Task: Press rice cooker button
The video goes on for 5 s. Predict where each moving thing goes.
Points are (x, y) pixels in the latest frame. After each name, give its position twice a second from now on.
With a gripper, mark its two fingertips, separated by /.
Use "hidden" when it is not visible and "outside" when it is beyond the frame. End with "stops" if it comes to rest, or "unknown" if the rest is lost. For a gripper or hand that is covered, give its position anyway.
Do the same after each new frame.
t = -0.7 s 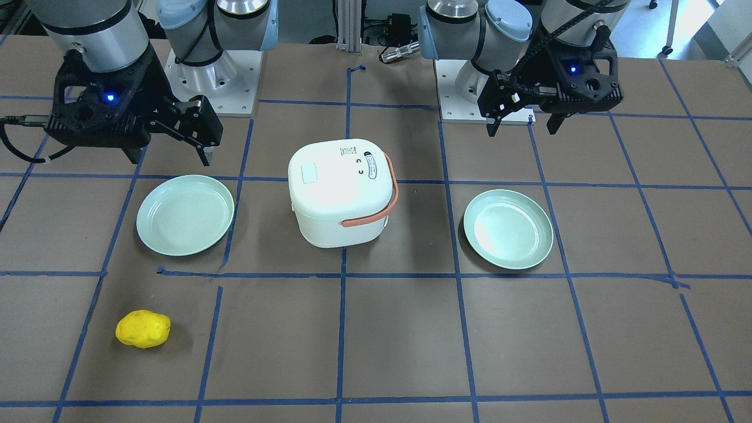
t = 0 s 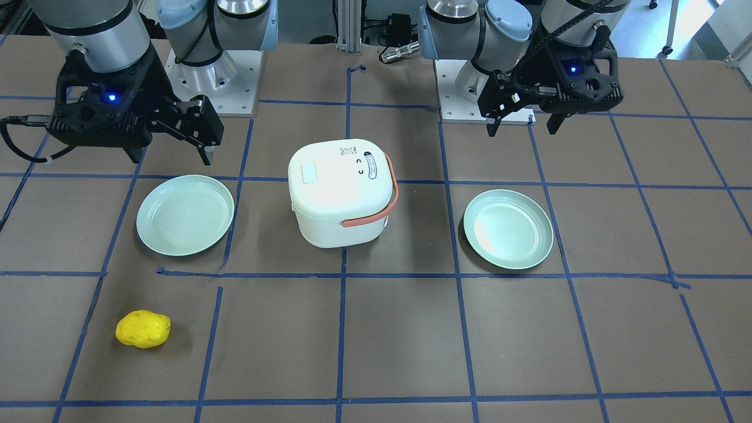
robot's right gripper: (207, 160)/(142, 157) (208, 159)/(143, 157) (207, 159)/(144, 156) (213, 155)/(188, 154) (258, 153)/(257, 153) (293, 157)/(293, 157) (305, 167)/(305, 167) (307, 173)/(307, 173) (307, 174)/(305, 174) (307, 171)/(277, 171) (252, 161)/(191, 158)

